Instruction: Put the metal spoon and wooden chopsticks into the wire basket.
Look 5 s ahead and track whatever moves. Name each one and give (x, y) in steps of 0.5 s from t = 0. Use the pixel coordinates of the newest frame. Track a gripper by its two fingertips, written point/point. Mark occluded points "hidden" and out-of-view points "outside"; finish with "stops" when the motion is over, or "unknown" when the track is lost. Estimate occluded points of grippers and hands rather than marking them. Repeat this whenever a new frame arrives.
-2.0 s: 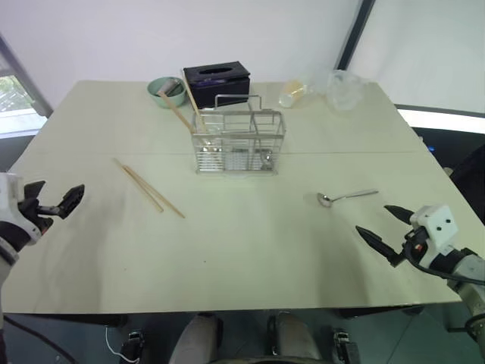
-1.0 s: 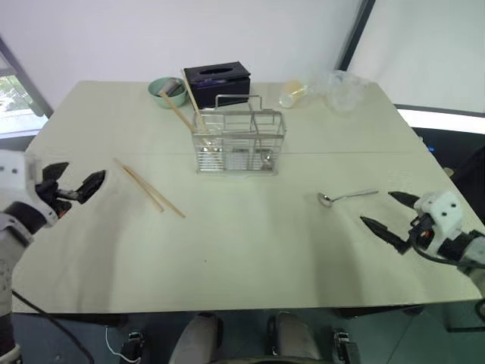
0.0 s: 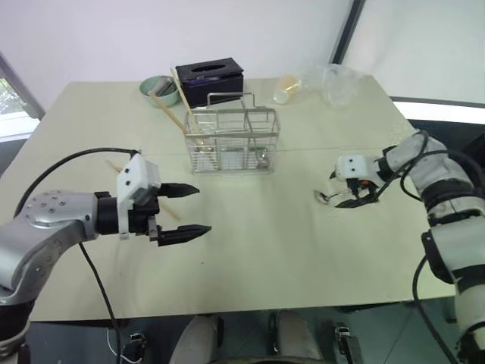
metal spoon: (342, 194) (341, 194) (341, 195) (296, 177) (258, 65) (249, 127) (251, 129) (251, 129) (258, 130) stops
left gripper: (200, 190)/(211, 227) (200, 183)/(214, 221) (199, 175)/(215, 214) (188, 154)/(206, 189) (189, 139)/(208, 174) (185, 140)/(205, 175) (148, 95)/(179, 119) (107, 132)/(135, 138) (109, 178)/(135, 177) (121, 186)/(142, 182) (121, 186)/(142, 182)
right gripper: (330, 178)/(334, 206) (329, 185)/(331, 203) (330, 193)/(329, 196) (289, 175)/(290, 180) (254, 58)/(252, 62) (267, 83)/(252, 90) (291, 31)/(265, 50) (293, 92)/(279, 127) (288, 140)/(276, 173) (293, 143)/(277, 171) (295, 144)/(278, 170)

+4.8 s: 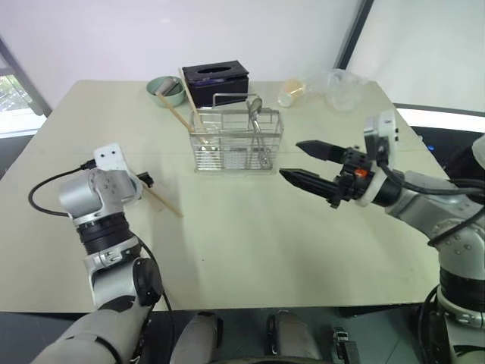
wooden chopstick: (136, 184) (128, 191) (118, 198) (115, 199) (113, 200) (111, 201) (107, 140) (122, 23) (173, 41) (205, 59) (209, 94)
left gripper: (123, 186)/(143, 182) (118, 187)/(139, 181) (112, 188)/(136, 181) (93, 194)/(119, 187) (87, 199)/(112, 193) (98, 201)/(112, 197) (97, 130)/(102, 129) (102, 4)/(107, 4) (163, 22)/(169, 21) (196, 33)/(209, 32) outside
right gripper: (296, 144)/(279, 170) (294, 143)/(277, 169) (293, 143)/(276, 169) (292, 146)/(275, 172) (291, 150)/(275, 175) (291, 154)/(274, 178) (296, 153)/(279, 176) (308, 150)/(288, 171) (317, 151)/(295, 172) (323, 150)/(299, 169) (318, 148)/(295, 168)

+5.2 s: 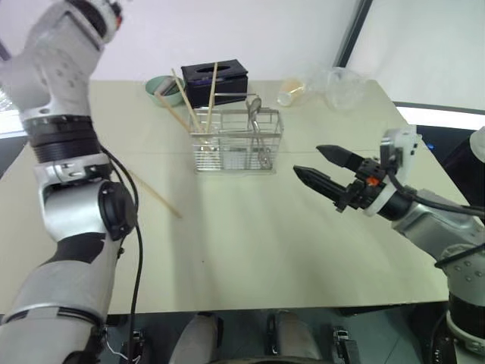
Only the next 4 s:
wooden chopstick: (152, 191) (152, 191) (152, 190) (144, 193) (142, 186) (120, 33) (204, 64) (215, 87) (194, 111)
left gripper: outside (108, 155)/(133, 152) (126, 180)/(148, 175) (133, 179)/(138, 177) (125, 166)/(130, 165) outside (197, 6)/(203, 5) (197, 14)/(221, 13) (158, 8)/(193, 6)
right gripper: (317, 147)/(293, 167) (303, 153)/(282, 175) (297, 168)/(277, 193) (299, 168)/(279, 192) (301, 161)/(280, 186) (302, 155)/(281, 180) (311, 161)/(286, 184) (316, 158)/(292, 179) (317, 155)/(293, 177)

